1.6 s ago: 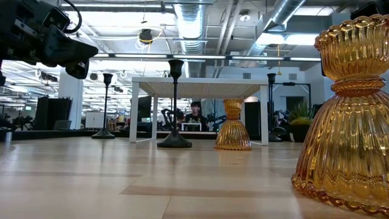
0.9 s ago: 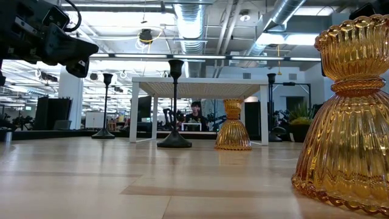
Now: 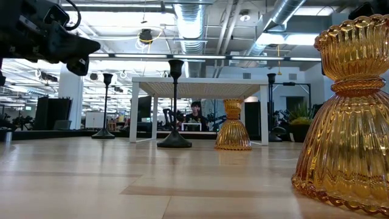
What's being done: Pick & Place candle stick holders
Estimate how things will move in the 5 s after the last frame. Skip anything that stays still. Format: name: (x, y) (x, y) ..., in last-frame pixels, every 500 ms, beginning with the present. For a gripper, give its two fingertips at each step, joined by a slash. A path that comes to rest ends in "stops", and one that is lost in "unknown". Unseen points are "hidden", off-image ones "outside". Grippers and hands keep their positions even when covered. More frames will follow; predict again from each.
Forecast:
robot's left gripper: (100, 48)/(100, 48) (110, 43)/(110, 43) (126, 29)/(126, 29) (126, 38)/(126, 38) (115, 41)/(115, 41) (115, 43)/(115, 43) stops
robot's right gripper: (315, 44)/(315, 44) (307, 42)/(307, 42) (309, 26)/(309, 26) (292, 32)/(292, 32) (286, 42)/(286, 42) (281, 56)/(281, 56) (279, 68)/(279, 68) (278, 70)/(278, 70) (276, 84)/(282, 84) (266, 86)/(276, 87) (265, 98)/(275, 98)

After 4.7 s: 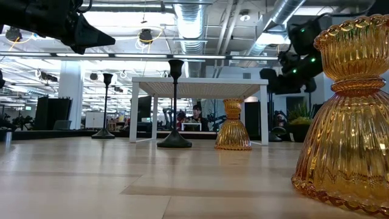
black metal candlestick holder: (271, 108) (272, 104) (273, 101) (274, 97) (265, 75) (257, 52) (250, 33) (244, 30) (236, 41) (230, 54) (231, 55)
robot's left gripper: (116, 44)/(116, 44) (116, 44)/(116, 44) (116, 44)/(116, 44) (116, 44)/(116, 44) (116, 44)/(116, 44) (136, 30)/(136, 30) (158, 44)/(158, 44) (152, 45)/(152, 45) (147, 31)/(147, 31) (142, 23)/(142, 23) (142, 32)/(142, 32)
robot's right gripper: (265, 91)/(274, 92) (265, 101)/(274, 100) (268, 100)/(268, 100) (267, 85)/(267, 85) (271, 65)/(271, 65) (261, 30)/(261, 30) (240, 23)/(240, 23) (236, 16)/(236, 16) (231, 37)/(231, 37) (224, 51)/(224, 51) (225, 51)/(225, 51)

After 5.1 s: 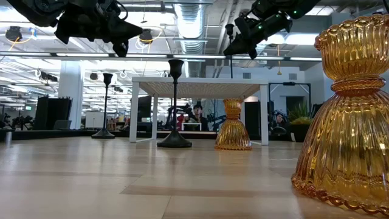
robot's left gripper: (142, 32)/(142, 32) (142, 32)/(142, 32) (142, 32)/(142, 32) (142, 32)/(142, 32) (142, 32)/(142, 32) (142, 32)/(142, 32) (141, 30)/(141, 30) (141, 30)/(141, 30) (141, 30)/(141, 30) (141, 30)/(141, 30) (140, 18)/(140, 18)
robot's right gripper: (225, 51)/(225, 51) (225, 52)/(225, 52) (219, 58)/(219, 58) (225, 54)/(226, 55) (228, 48)/(232, 54) (252, 33)/(254, 39) (263, 43)/(263, 43) (270, 53)/(270, 53) (275, 60)/(275, 60) (275, 61)/(275, 61) (272, 82)/(272, 82)

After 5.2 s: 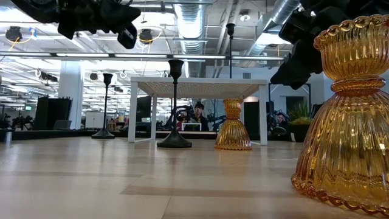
robot's left gripper: (139, 12)/(139, 12) (138, 12)/(137, 12) outside outside outside outside outside outside outside outside (128, 2)/(128, 2)
robot's right gripper: (272, 82)/(272, 82) (272, 82)/(272, 82) (272, 82)/(272, 82) (272, 82)/(272, 82) (269, 84)/(269, 84) (268, 80)/(266, 83) (258, 102)/(256, 105) (253, 98)/(251, 103) (254, 95)/(250, 102) (259, 93)/(258, 104) (255, 88)/(260, 97)

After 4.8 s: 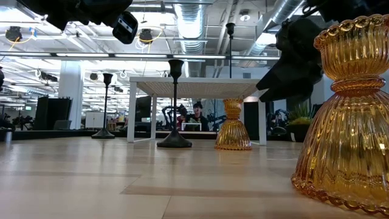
robot's left gripper: outside (127, 5)/(127, 5) (127, 5)/(127, 5) (127, 5)/(127, 5) (127, 5)/(127, 5) (127, 5)/(127, 5) (127, 5)/(127, 5) (127, 5)/(127, 5) (127, 5)/(127, 5) (126, 7)/(126, 7) (125, 10)/(124, 9)
robot's right gripper: (258, 90)/(261, 100) (252, 92)/(256, 96) (252, 95)/(252, 95) (253, 96)/(253, 96) (252, 98)/(252, 98) (260, 97)/(260, 97) (245, 115)/(245, 115) (247, 119)/(247, 120) (234, 113)/(241, 118) (218, 124)/(226, 130) (214, 127)/(221, 133)

